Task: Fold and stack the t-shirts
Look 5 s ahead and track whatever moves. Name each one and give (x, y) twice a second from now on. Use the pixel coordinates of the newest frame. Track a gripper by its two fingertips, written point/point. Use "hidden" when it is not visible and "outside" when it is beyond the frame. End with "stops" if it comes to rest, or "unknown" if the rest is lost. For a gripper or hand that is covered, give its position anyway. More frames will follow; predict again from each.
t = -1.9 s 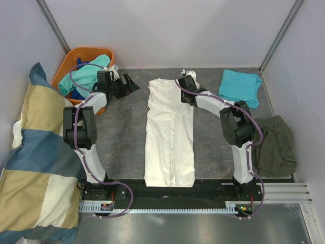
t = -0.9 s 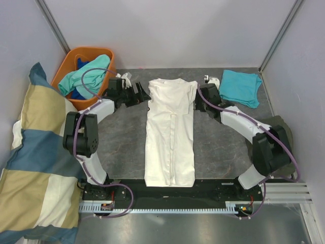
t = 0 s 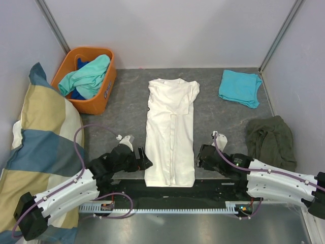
white t-shirt with daisy print: (171, 133) (171, 133) (171, 133) (171, 133) (171, 133) (171, 133) (171, 130) (172, 118) (171, 114) (171, 111) (171, 111)
robot's left gripper: (138, 165)/(152, 163) (141, 174)/(155, 172) (141, 181)/(156, 181) (141, 180)/(155, 180) (141, 180)/(155, 180) (143, 180)/(153, 180) (155, 172)/(155, 172) (153, 143)/(153, 143) (159, 118)/(159, 118) (150, 112)/(158, 112) (136, 102)/(152, 101)
robot's right gripper: (195, 161)/(204, 162) (189, 175)/(199, 177) (191, 176)/(198, 178) (193, 178)/(198, 179) (190, 180)/(197, 181) (190, 182)/(191, 182) (189, 175)/(189, 175) (189, 141)/(189, 141) (185, 117)/(185, 117) (186, 110)/(193, 111) (196, 112)/(205, 114)

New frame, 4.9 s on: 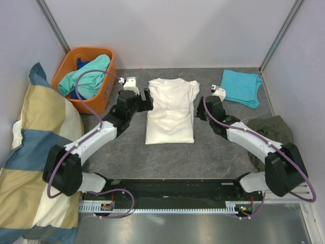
white t-shirt with daisy print: (171, 111) (171, 111) (171, 112) (171, 112) (171, 113) (170, 124) (169, 130) (170, 125) (170, 120) (170, 116) (170, 112)
robot's left gripper: (136, 100)/(152, 100) (134, 141)/(149, 141) (137, 140)/(151, 139) (145, 139)/(151, 139) (150, 142)/(150, 142) (157, 167)/(157, 167) (154, 151)/(154, 151) (146, 138)/(146, 138) (150, 120)/(150, 120) (147, 106)/(147, 106) (147, 94)/(147, 94)
robot's right gripper: (196, 110)/(205, 112) (192, 138)/(201, 139) (189, 140)/(198, 140) (189, 141)/(194, 141) (190, 143)/(190, 143) (186, 161)/(186, 161) (191, 151)/(191, 151) (197, 136)/(197, 136) (195, 117)/(195, 117) (192, 103)/(192, 103) (189, 93)/(189, 93)

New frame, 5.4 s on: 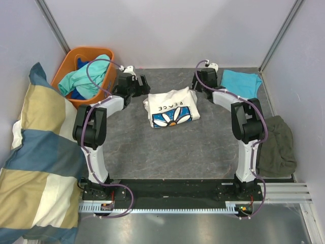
white t-shirt with daisy print: (172, 108) (172, 108) (171, 109) (168, 114) (168, 120) (168, 120) (168, 120) (167, 123) (165, 129) (163, 135) (163, 135)
robot's left gripper: (136, 90)/(150, 88) (131, 93)/(145, 91) (132, 117)/(146, 116) (130, 120)/(144, 118) (130, 121)/(144, 119) (131, 123)/(145, 121) (130, 126)/(144, 124) (131, 127)/(145, 125) (132, 127)/(145, 125) (142, 125)/(156, 126) (173, 128)/(186, 136)
robot's right gripper: (193, 84)/(205, 87) (195, 95)/(207, 97) (187, 111)/(198, 112) (170, 136)/(182, 135) (168, 145)/(183, 144) (189, 108)/(205, 109) (189, 100)/(204, 100) (192, 116)/(207, 116) (181, 150)/(197, 146) (203, 124)/(221, 127) (212, 118)/(231, 123)

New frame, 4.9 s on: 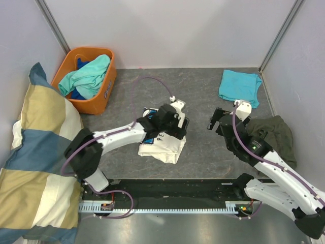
robot's left gripper: (172, 125)/(186, 133) (171, 140)/(184, 151) (169, 144)/(182, 156) (169, 146)/(182, 158) (175, 124)/(190, 133) (177, 119)/(191, 128) (179, 114)/(193, 121) (178, 116)/(191, 124) (177, 111)/(192, 119) (177, 122)/(191, 130) (177, 124)/(190, 131)
robot's right gripper: (211, 118)/(230, 123) (214, 118)/(233, 124) (214, 120)/(233, 125) (216, 119)/(234, 125) (221, 118)/(239, 125) (223, 119)/(241, 126) (222, 121)/(241, 127) (222, 122)/(241, 128) stops

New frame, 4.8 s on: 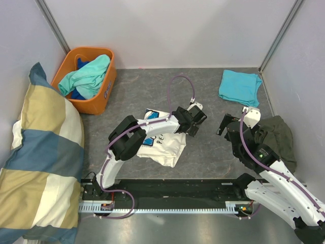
robot's left gripper: (177, 124)/(191, 131) (178, 125)/(186, 129) (179, 126)/(179, 126) (174, 125)/(174, 125) (175, 120)/(175, 120) (175, 118)/(175, 118) stops
robot's right gripper: (222, 124)/(240, 129) (222, 124)/(241, 129) (222, 124)/(240, 129) (207, 133)/(222, 136) (187, 145)/(198, 146) (178, 142)/(186, 142) (172, 140)/(179, 141) (170, 132)/(176, 130) (168, 134)/(174, 133) stops

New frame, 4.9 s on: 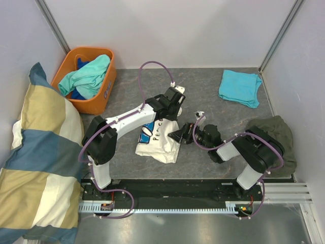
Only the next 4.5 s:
white t-shirt with daisy print: (159, 137) (159, 137) (159, 137) (159, 137) (160, 134) (167, 119) (196, 90) (218, 87) (233, 81) (237, 84)
robot's left gripper: (174, 117)/(174, 117) (175, 117)/(175, 117) (175, 117)/(175, 117) (176, 115)/(176, 115) (167, 110)/(183, 115) (145, 92)/(163, 94) (138, 110)/(156, 113) (137, 121)/(154, 125) (139, 123)/(155, 126) (140, 123)/(156, 127)
robot's right gripper: (168, 135)/(177, 134) (167, 136)/(174, 137) (164, 130)/(170, 131) (164, 134)/(165, 134) (164, 134)/(164, 134) (170, 118)/(170, 118) (204, 87)/(204, 87) (222, 81)/(222, 81) (241, 75)/(242, 75) (245, 84)/(246, 84)

